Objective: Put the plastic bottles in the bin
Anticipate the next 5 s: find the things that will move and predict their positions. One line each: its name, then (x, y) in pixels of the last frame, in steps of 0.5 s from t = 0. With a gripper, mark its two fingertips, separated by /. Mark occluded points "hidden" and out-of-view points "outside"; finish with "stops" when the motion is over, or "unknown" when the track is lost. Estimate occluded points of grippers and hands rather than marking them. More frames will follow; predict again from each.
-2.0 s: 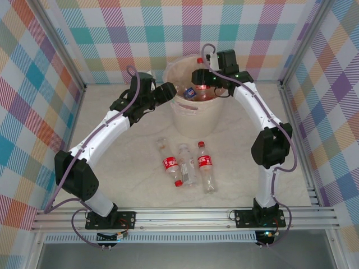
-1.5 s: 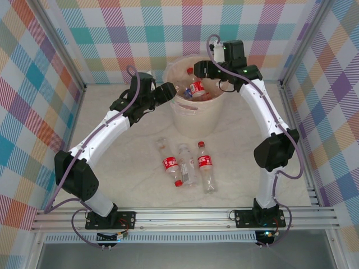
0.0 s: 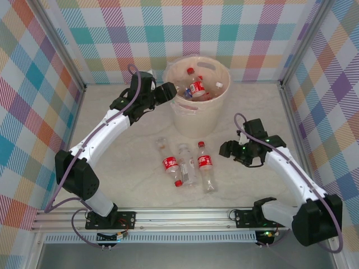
red-label cola bottle 2: (206, 168) (206, 168) (209, 168) (219, 162) (233, 136) (240, 102) (220, 53) (207, 65) (206, 75) (206, 77) (201, 76)
robot's right gripper: (221, 154)/(233, 159) (207, 155)/(221, 160) (202, 159)/(215, 163) (214, 157)/(224, 160) (222, 151)/(232, 154) (243, 92)/(255, 92) (215, 38)/(225, 37) (202, 61)/(211, 60) (199, 70)/(213, 68) (209, 62)/(223, 59) (197, 73)/(207, 72)

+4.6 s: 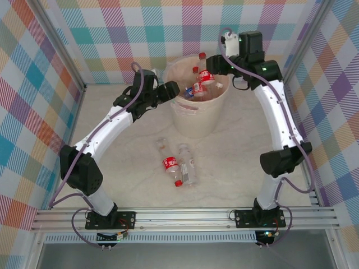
red-label cola bottle 2: (206, 77) (200, 76) (194, 81) stops
clear white-label bottle: (187, 165) (187, 165) (187, 165) (187, 165) (187, 165) (187, 165) (188, 166) (191, 166) (216, 144) (240, 91) (221, 56)
robot's left gripper: (164, 94)/(176, 89) (163, 95)/(175, 89) (165, 92)/(178, 86) (165, 86)/(179, 81) (143, 88)/(162, 82) (137, 158)/(152, 149) (151, 161)/(164, 152) (156, 159)/(167, 150) (155, 117)/(169, 110) (161, 101)/(174, 94) (163, 101)/(177, 93)
robot's right gripper: (208, 63)/(220, 61) (195, 74)/(206, 72) (217, 86)/(234, 84) (225, 155)/(239, 161) (197, 162)/(212, 167) (180, 158)/(195, 161) (179, 159)/(194, 162) (182, 161)/(194, 163) (209, 148)/(221, 151) (239, 82)/(253, 84) (208, 43)/(220, 39)

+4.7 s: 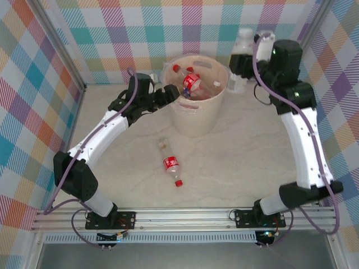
clear white-label bottle: (241, 61) (208, 54) (205, 75) (206, 79) stops
red-label cola bottle 3: (171, 161) (171, 161) (171, 161) (171, 161) (171, 161) (171, 161) (171, 161) (171, 161) (170, 160) (170, 152) (168, 144)
robot's left gripper: (164, 101)/(177, 93) (163, 100)/(176, 93) (163, 100)/(176, 93) (163, 100)/(176, 92) (163, 100)/(176, 92) (160, 97)/(177, 90) (141, 101)/(160, 93) (146, 167)/(162, 156) (164, 173)/(179, 163) (166, 165)/(178, 160) (165, 152)/(177, 150)
robot's right gripper: (233, 57)/(247, 56) (199, 52)/(210, 48) (196, 73)/(205, 69) (195, 69)/(209, 65) (208, 69)/(222, 67) (232, 148)/(244, 152) (223, 152)/(235, 159) (219, 149)/(231, 155) (220, 147)/(232, 154) (222, 150)/(234, 157) (220, 145)/(232, 152)

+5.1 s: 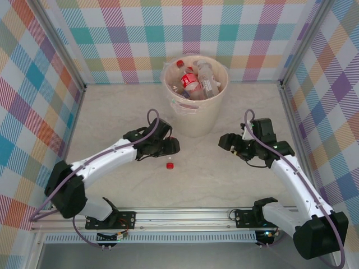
red-label cola bottle 2: (191, 82) (191, 82) (191, 82) (191, 82) (191, 82) (191, 82) (191, 82) (190, 78) stops
red-label cola bottle 3: (168, 142) (161, 129) (164, 125) (167, 122) (174, 111) (197, 67) (221, 55) (210, 75) (201, 88) (199, 90) (200, 91)
robot's left gripper: (164, 150)/(176, 148) (153, 140)/(164, 141) (158, 134)/(169, 137) (160, 132)/(171, 135) (154, 123)/(174, 128) (137, 97)/(154, 92) (156, 93)/(171, 85) (162, 95)/(176, 88) stops
robot's right gripper: (219, 144)/(231, 150) (192, 120)/(202, 120) (167, 100)/(179, 99) (164, 98)/(175, 98) (169, 92)/(178, 92) (208, 36)/(219, 36) (225, 33)/(237, 33) (208, 61)/(218, 59) (194, 72)/(204, 69) (195, 76)/(210, 72) (201, 69)/(215, 65)

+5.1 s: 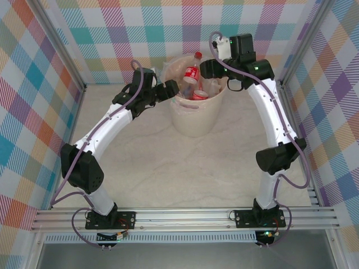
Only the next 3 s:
robot's left gripper: (161, 94)/(176, 88) (158, 93)/(174, 87) (112, 96)/(133, 90) (108, 133)/(128, 129) (111, 131)/(131, 129) (111, 134)/(130, 132) (112, 134)/(131, 132)
robot's right gripper: (202, 69)/(215, 65) (202, 70)/(217, 67) (238, 92)/(260, 93) (244, 138)/(264, 141) (237, 138)/(256, 139) (238, 131)/(256, 132) (239, 130)/(257, 131)

